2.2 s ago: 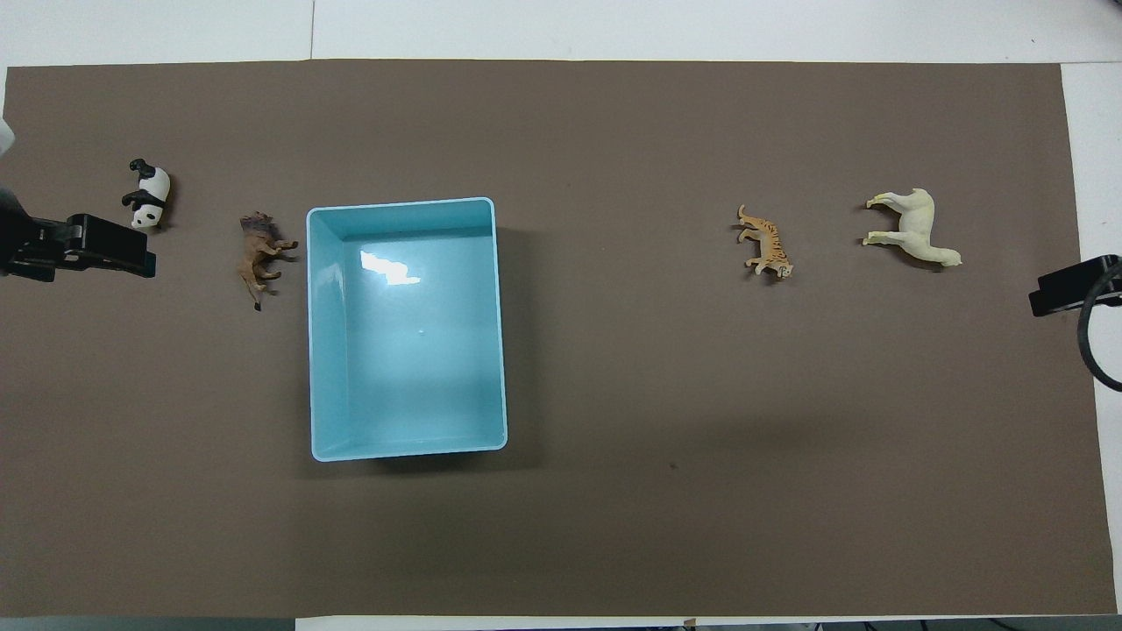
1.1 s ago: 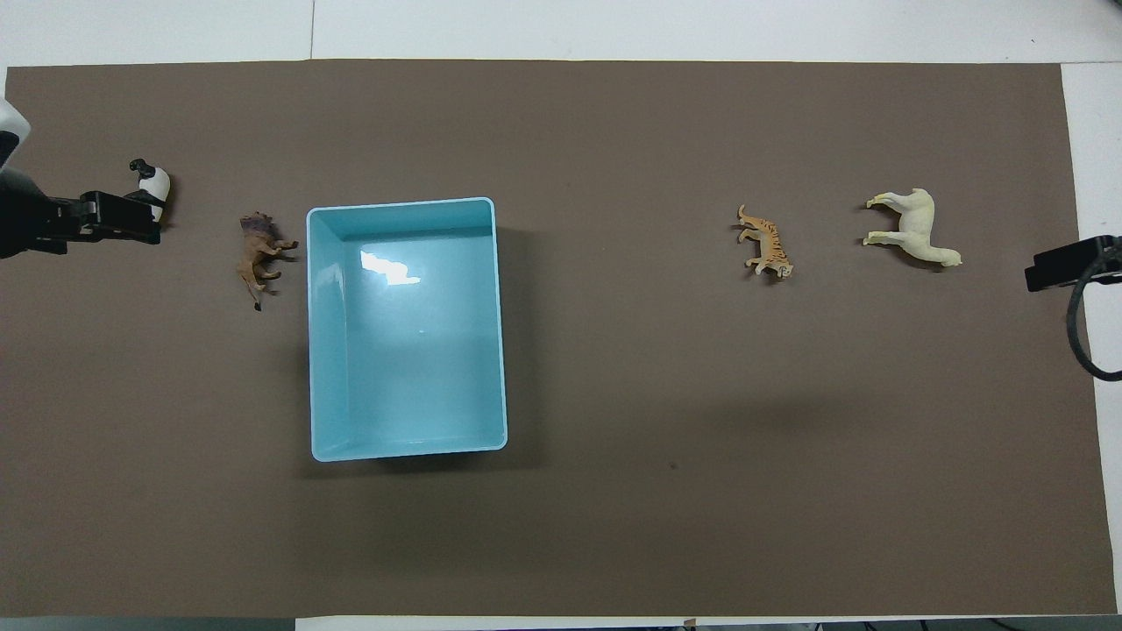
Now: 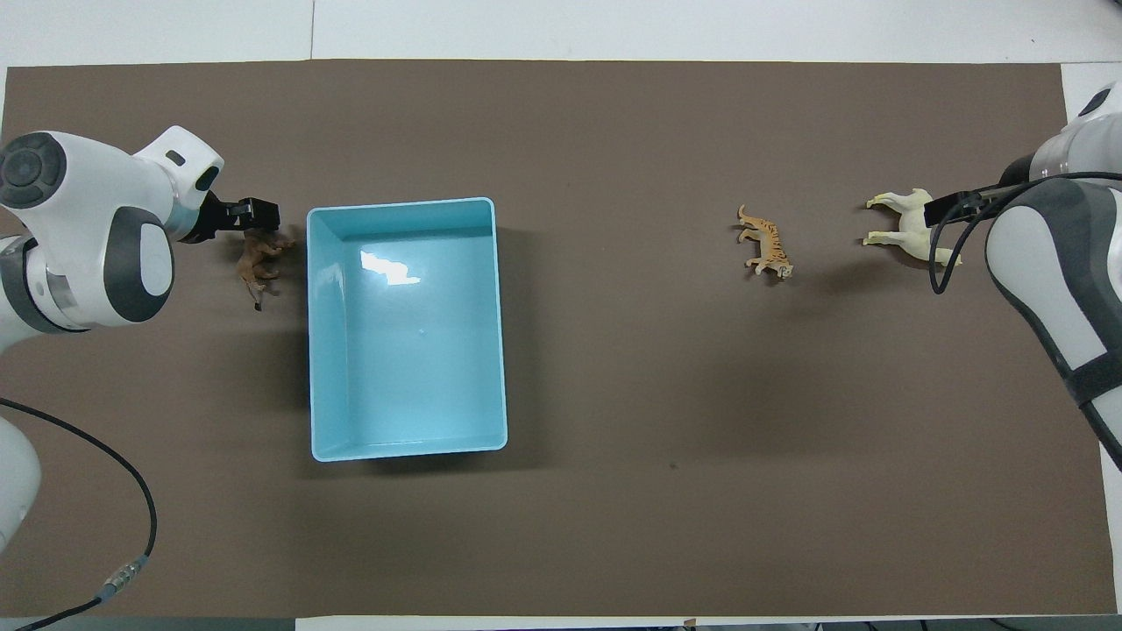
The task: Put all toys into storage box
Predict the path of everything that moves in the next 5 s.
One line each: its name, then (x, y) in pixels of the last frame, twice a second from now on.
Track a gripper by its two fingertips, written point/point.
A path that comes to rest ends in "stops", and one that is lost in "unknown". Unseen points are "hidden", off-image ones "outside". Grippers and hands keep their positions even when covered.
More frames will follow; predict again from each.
brown toy lion: (261, 256) (259, 255) (223, 235) (306, 226) (366, 270) (389, 291) stops
cream toy llama: (912, 228) (912, 228) (912, 228) (912, 228) (908, 228) (892, 216) (749, 214) (595, 247) (521, 293) (447, 338) (419, 356)
robot's left gripper: (269, 220)/(211, 228) (271, 226)/(229, 232) (247, 211)/(218, 216) (311, 189)/(278, 200) (404, 239)/(363, 254) (256, 170)/(184, 187) (160, 170)/(89, 168) (149, 180)/(80, 172) (174, 190)/(108, 183) (178, 198)/(127, 192) (159, 193)/(129, 191)
robot's right gripper: (999, 208)/(929, 219) (971, 207)/(906, 214) (953, 201)/(891, 208) (940, 205)/(880, 212) (927, 214)/(872, 220) (909, 211)/(881, 215) (799, 179)/(762, 181) (518, 273)/(483, 275) (446, 323)/(406, 324) (508, 290)/(436, 279) (685, 180)/(612, 170)

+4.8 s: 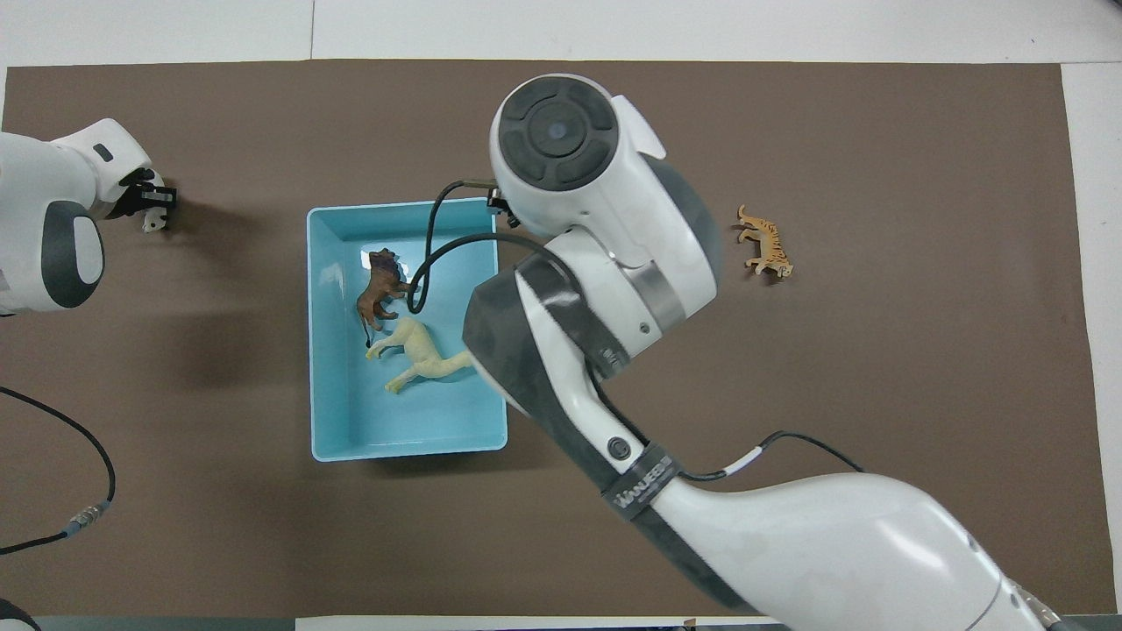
black and white toy panda: (154, 202) (162, 172) (321, 224) (345, 244) (356, 254) stops
brown toy lion: (380, 289) (380, 289) (380, 289) (399, 287) (409, 286) (409, 286) (409, 286) (409, 286) (409, 286) hidden (409, 286)
orange toy tiger: (764, 244) (764, 244) (764, 244) (764, 244) (762, 246) (728, 243) (674, 235) (590, 245) (400, 331) (384, 360) (377, 370)
robot's left gripper: (166, 196)/(136, 193) (168, 169)/(137, 171) (322, 209)/(289, 216) (382, 246)/(311, 261) (215, 244)/(126, 258) (151, 276)/(49, 288) (151, 279)/(52, 288) (160, 280)/(62, 288) (158, 283)/(61, 291) (177, 285)/(84, 292) (180, 288)/(87, 295)
robot's right gripper: (601, 222)/(526, 210) (782, 150)/(712, 140) (797, 201)/(736, 193) (793, 228)/(733, 222) (776, 232)/(718, 238) (759, 240)/(737, 244) (750, 230)/(744, 231) (591, 211)/(583, 210) (420, 292)/(412, 291) (430, 306)/(370, 292) (658, 157)/(573, 136)

